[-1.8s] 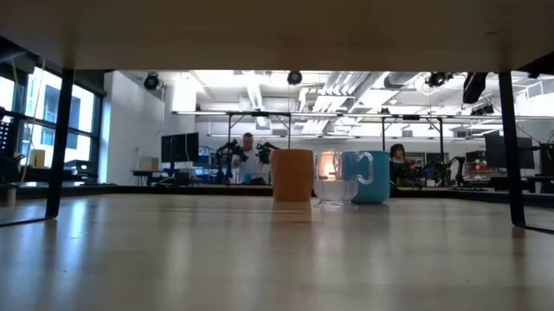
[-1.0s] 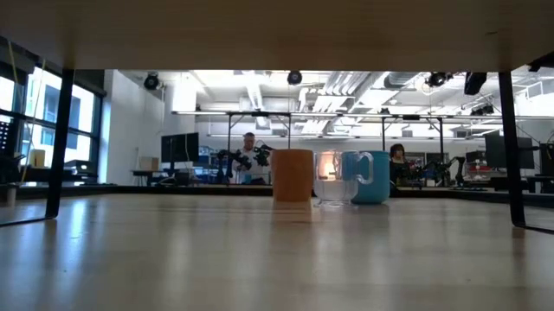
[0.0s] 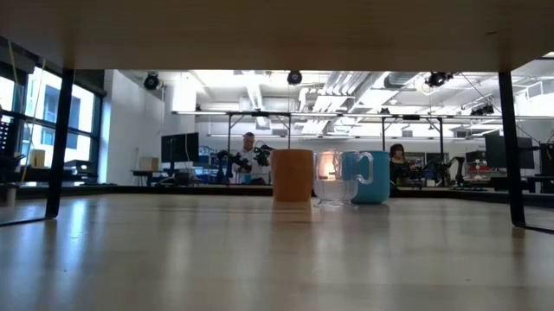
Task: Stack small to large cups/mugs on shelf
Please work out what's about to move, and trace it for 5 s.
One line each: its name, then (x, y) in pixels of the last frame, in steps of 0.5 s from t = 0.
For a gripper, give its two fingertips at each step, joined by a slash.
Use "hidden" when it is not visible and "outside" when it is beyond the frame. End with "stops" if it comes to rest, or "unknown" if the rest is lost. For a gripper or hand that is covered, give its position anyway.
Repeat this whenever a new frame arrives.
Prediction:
left gripper: outside (239, 74)/(241, 73) (252, 102)/(255, 100) (274, 114)/(276, 112) (283, 120)/(285, 119) (281, 124)/(284, 123) (280, 131)/(284, 129) (274, 135)/(287, 129) (269, 138)/(282, 133) (267, 147)/(280, 139) (270, 154)/(283, 147)

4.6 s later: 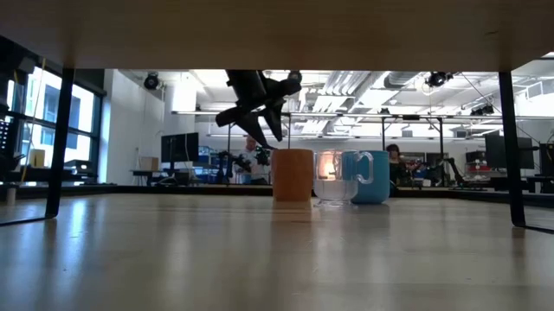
orange mug: (293, 175) (293, 175) (293, 175) (290, 171) (283, 169) (261, 166) (229, 165) (220, 166) (222, 167) (222, 170) (228, 171)
left gripper: (267, 149)/(280, 141) (270, 155)/(283, 148) (272, 161)/(283, 154) (266, 160)/(272, 156) (260, 157)/(264, 154) (244, 149)/(247, 146) (224, 145)/(226, 142) (221, 146)/(224, 144) (227, 148)/(229, 145) (228, 152)/(230, 149) (232, 154)/(235, 150)

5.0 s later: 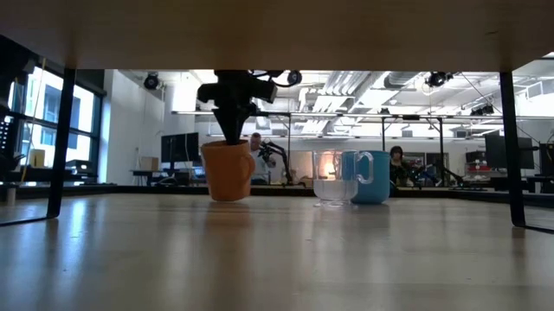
left gripper: (232, 154)/(235, 150) (232, 153)/(236, 150) (232, 153)/(238, 149) (235, 145)/(243, 141) (248, 108)/(259, 103) (255, 86)/(270, 82) (217, 113)/(235, 113) (238, 121)/(260, 120) (231, 130)/(254, 131) (230, 143)/(251, 145) (236, 146)/(258, 147)

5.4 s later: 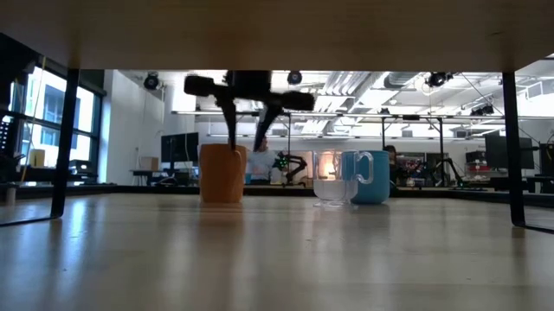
orange mug: (222, 174) (222, 174) (222, 174) (223, 174) (229, 172) (234, 171) (239, 170) (244, 159) (247, 138) (246, 111) (236, 98)
left gripper: (233, 151)/(255, 153) (232, 162)/(253, 164) (232, 162)/(253, 163) (229, 161)/(249, 162) (230, 159)/(247, 160) (230, 157)/(244, 158) (230, 155)/(241, 156) (235, 136)/(245, 137) (235, 115)/(245, 116) (229, 86)/(241, 86) (221, 66)/(234, 66)

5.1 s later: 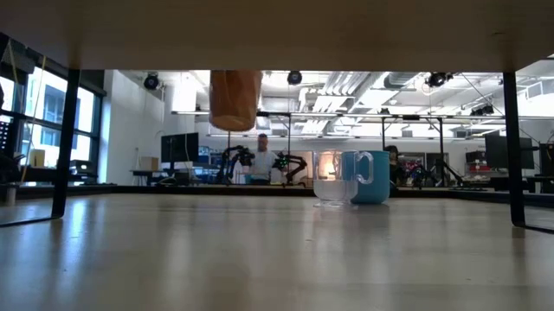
orange mug: (235, 96) (223, 79) (224, 58) (224, 42) (214, 36) hidden hidden hidden hidden hidden hidden

